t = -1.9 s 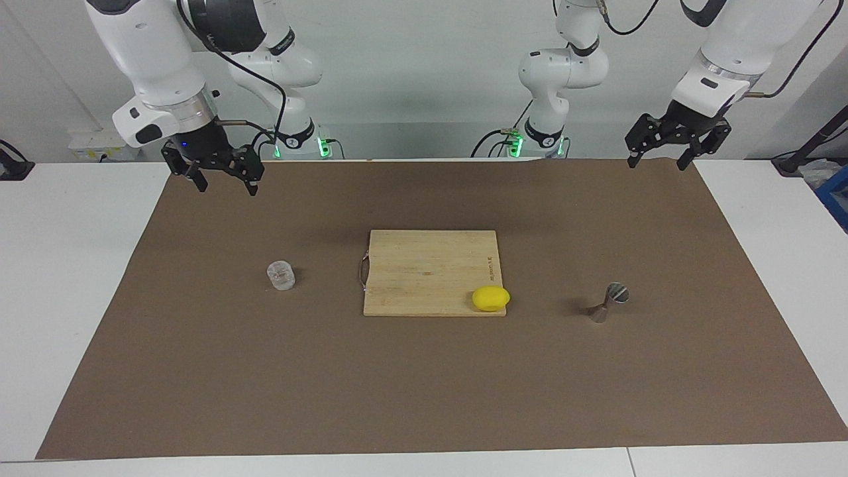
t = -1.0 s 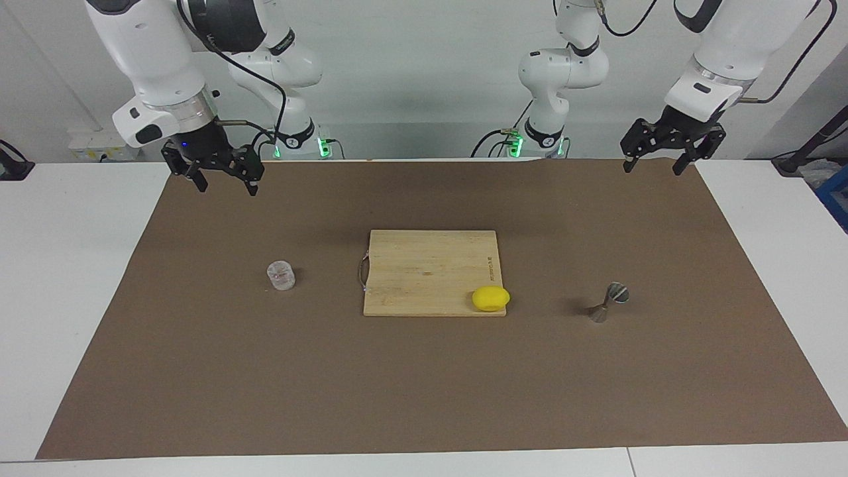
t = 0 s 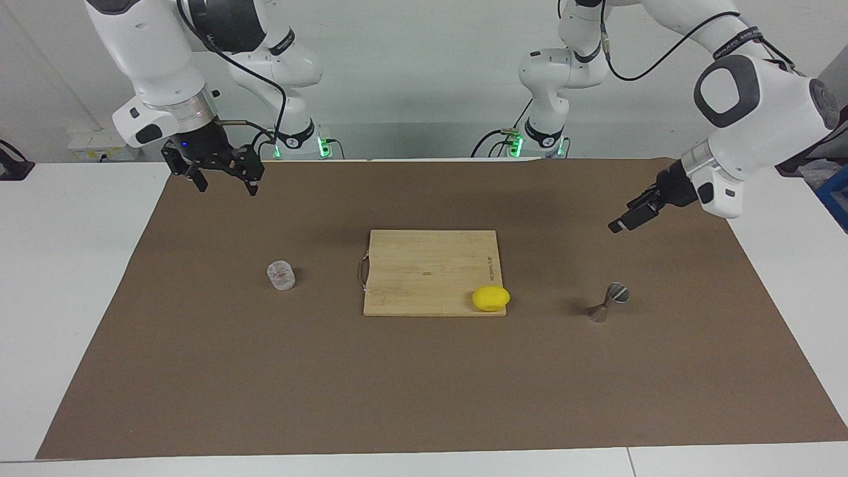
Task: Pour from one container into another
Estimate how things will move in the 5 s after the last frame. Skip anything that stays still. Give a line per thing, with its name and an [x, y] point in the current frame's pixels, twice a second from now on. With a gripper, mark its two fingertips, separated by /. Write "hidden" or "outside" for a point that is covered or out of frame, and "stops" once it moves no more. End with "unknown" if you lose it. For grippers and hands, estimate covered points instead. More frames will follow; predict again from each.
metal jigger: [608, 302] [608, 302] [608, 302] [608, 302] [608, 302] [608, 302] [602, 301] [557, 292] [522, 283] [471, 264] [429, 257]
robot's left gripper: [614, 227]/[631, 208] [649, 274]/[627, 243] [649, 292]/[615, 264] [637, 299]/[604, 272] [630, 304]/[599, 280] [626, 303]/[603, 285] [624, 302]/[606, 289] [578, 295]/[563, 277] [528, 276]/[515, 257] [460, 253]/[452, 234] [426, 255]/[418, 237]
robot's right gripper: [206, 188]/[253, 192] [206, 188]/[253, 192] [206, 188]/[253, 192] [206, 188]/[253, 192] [206, 188]/[253, 192] [206, 188]/[253, 192] [206, 188]/[252, 192] [205, 187]/[249, 195] [228, 199]/[254, 218] [244, 231]/[253, 258] [258, 260]/[257, 291]

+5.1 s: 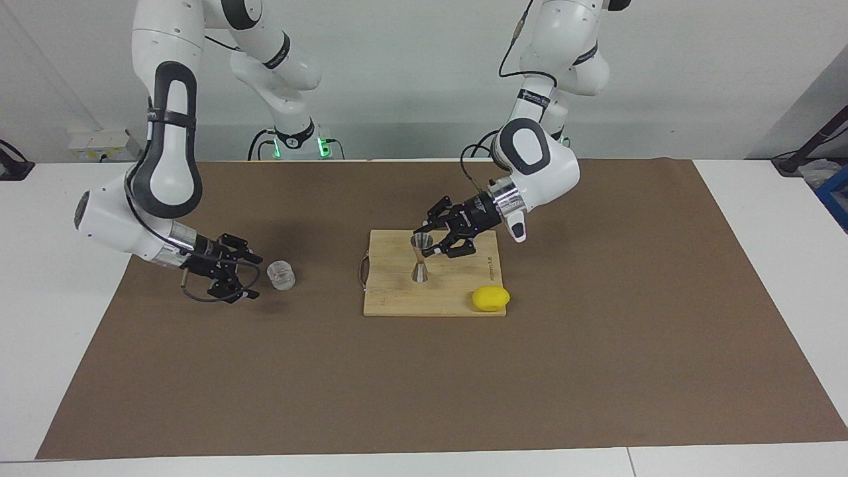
small clear glass: [281, 276] [281, 276] [281, 276] [281, 276] [280, 275] [279, 273] [311, 264] [359, 252] [387, 248] [396, 248] [395, 248]
robot's left gripper: [425, 255]/[417, 238] [416, 255]/[408, 237] [416, 257]/[409, 240] [418, 259]/[409, 240] [417, 259]/[403, 227] [433, 255]/[414, 222] [524, 268]/[486, 246] [623, 274]/[576, 260] [636, 269]/[603, 252] [628, 259]/[626, 237] [644, 228]/[667, 213]
robot's right gripper: [260, 263]/[258, 295] [264, 268]/[256, 301] [285, 267]/[279, 299] [286, 268]/[280, 296] [289, 271]/[284, 294] [288, 272]/[284, 289] [321, 262]/[319, 280] [358, 254]/[361, 271] [382, 249]/[387, 266] [386, 250]/[392, 266] [389, 249]/[396, 265]

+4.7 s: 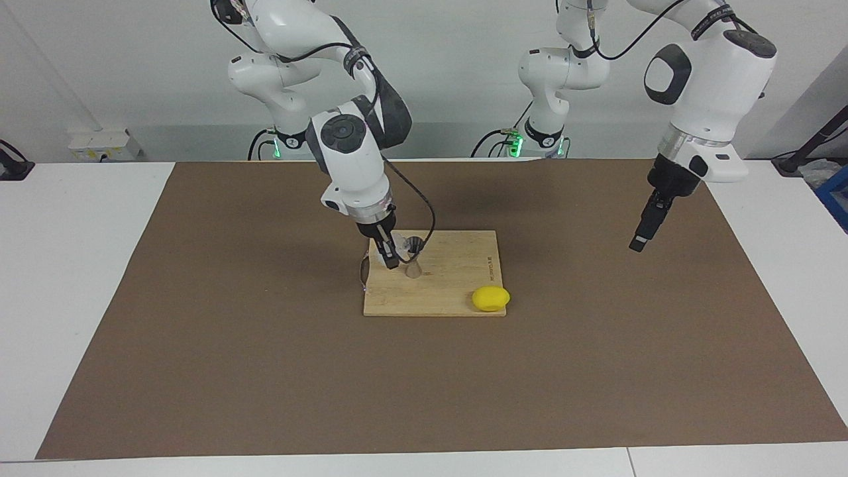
small clear glass: [396, 248] [394, 248] [392, 249] [392, 248] [394, 247] [398, 245] [394, 247] [353, 257] [299, 262] [265, 265] [259, 270]
robot's left gripper: [638, 247]/[647, 226] [637, 218]/[669, 208] [629, 183]/[672, 181] [626, 168]/[670, 168] stops
robot's right gripper: [387, 250]/[393, 266] [389, 249]/[398, 264] [383, 249]/[393, 264] [385, 248]/[396, 262] [386, 248]/[397, 262] [392, 245]/[401, 260] [389, 246]/[394, 263] [348, 259]/[348, 278] [286, 259]/[283, 277] [273, 266]/[271, 283] [271, 267]/[268, 284]

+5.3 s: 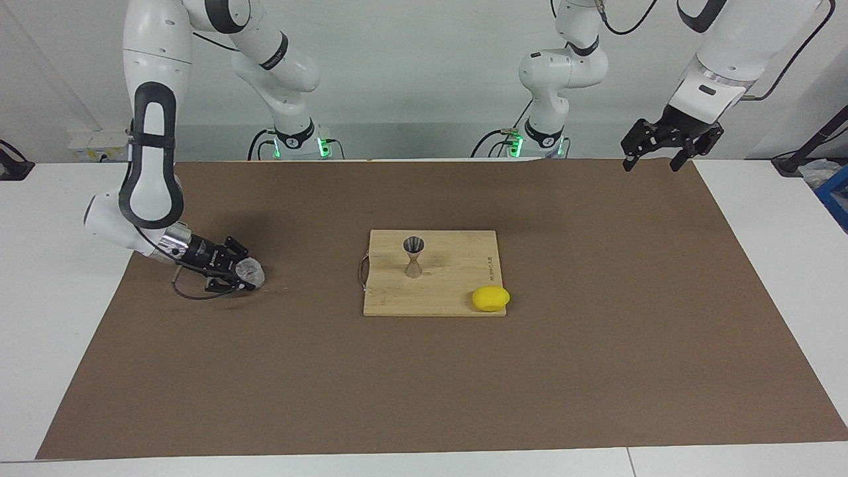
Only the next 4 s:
robot's right gripper: [260, 271]/[255, 288] [244, 256]/[234, 286] [252, 239]/[261, 264] [242, 232]/[275, 244] [216, 213]/[261, 217] [208, 191]/[255, 194] stops

